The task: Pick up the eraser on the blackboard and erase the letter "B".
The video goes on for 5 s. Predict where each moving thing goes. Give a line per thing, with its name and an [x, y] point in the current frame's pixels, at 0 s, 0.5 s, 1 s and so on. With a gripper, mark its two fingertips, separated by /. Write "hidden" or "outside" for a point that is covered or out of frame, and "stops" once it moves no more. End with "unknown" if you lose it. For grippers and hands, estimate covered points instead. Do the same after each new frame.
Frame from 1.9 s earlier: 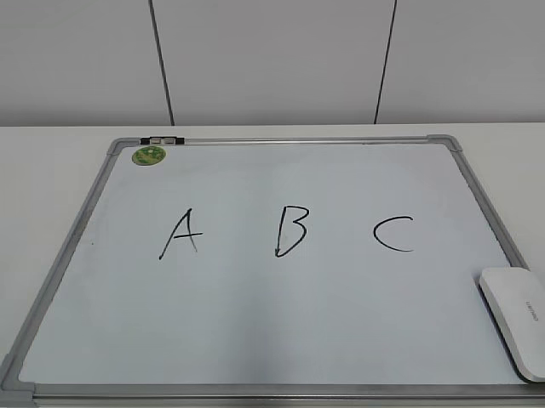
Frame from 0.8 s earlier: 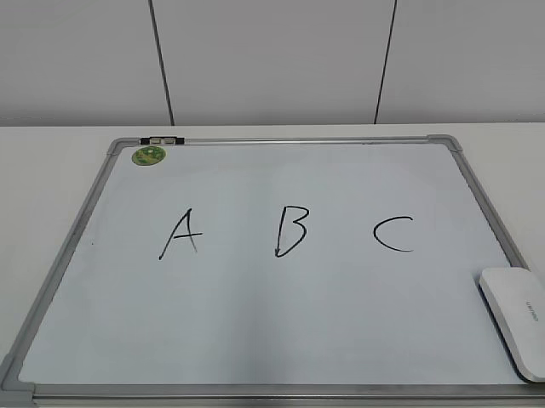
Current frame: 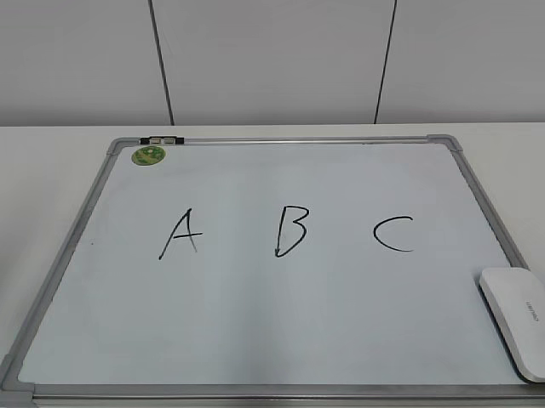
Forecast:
robot's left gripper: outside [16, 157]/[66, 160] [67, 183]/[105, 185] [87, 200]/[118, 202] [97, 207]/[122, 209] [103, 217]/[124, 219] [110, 224]/[123, 225] [119, 225]/[119, 225] stops
robot's right gripper: outside outside outside outside outside outside outside outside outside outside [537, 308]/outside

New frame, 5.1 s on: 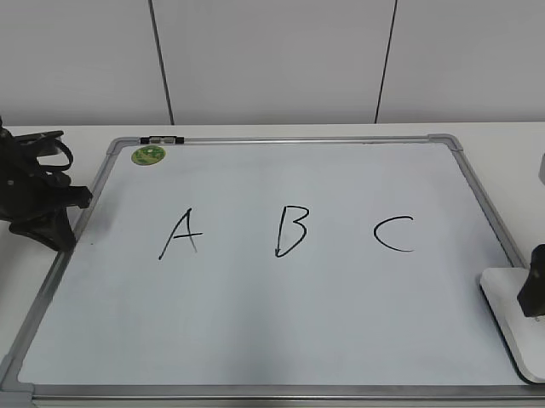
white board eraser: [523, 323] [523, 323] [523, 323] [523, 323] [493, 293] [447, 247] [397, 210] [332, 203] [306, 215] [309, 214] [315, 205]
robot's right gripper: [528, 311]/outside [505, 322]/outside [502, 334]/outside [503, 333]/outside [505, 317]/outside [474, 259]/[517, 258] [359, 217]/[397, 204] [299, 206]/[333, 189] [289, 223]/[319, 206] [292, 229]/[321, 211] [309, 213]/[338, 193]

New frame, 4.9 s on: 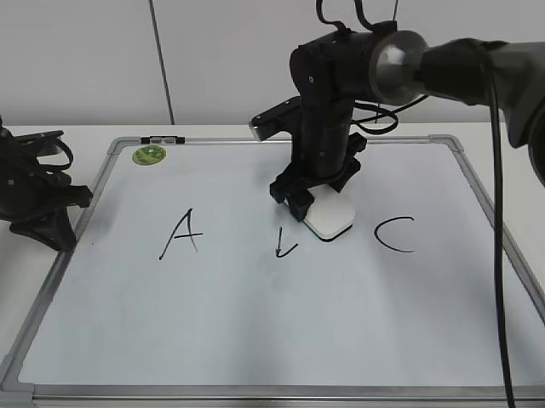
white board eraser: [314, 205] [316, 204] [318, 202] [273, 234] [265, 240] [299, 216] [348, 170] [437, 133] [506, 183] [507, 224] [491, 226]
robot's right gripper: [305, 217]/[333, 196] [328, 204]/[357, 187] [304, 218]/[330, 197] [248, 254]/[276, 229] [246, 255]/[274, 229] [288, 232]/[317, 213] [338, 189]/[368, 170] [411, 128]/[448, 111] [503, 183]/outside [483, 219]/[525, 214] [468, 231]/[508, 228]

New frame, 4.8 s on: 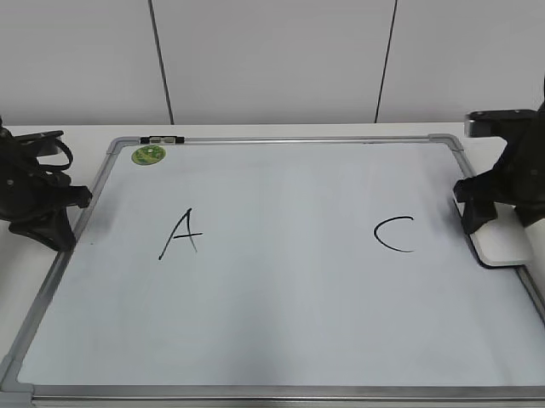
robot's left gripper: [119, 227]/[119, 227] [119, 227]/[119, 227] [118, 226]/[120, 226] [105, 158]/[130, 159] [87, 56]/[116, 57] [20, 12]/[57, 13] outside outside outside outside outside
robot's right gripper: [472, 229]/[512, 225] [458, 226]/[504, 223] [460, 178]/[507, 176] [473, 141]/[517, 139] [519, 37]/outside outside outside outside outside outside outside

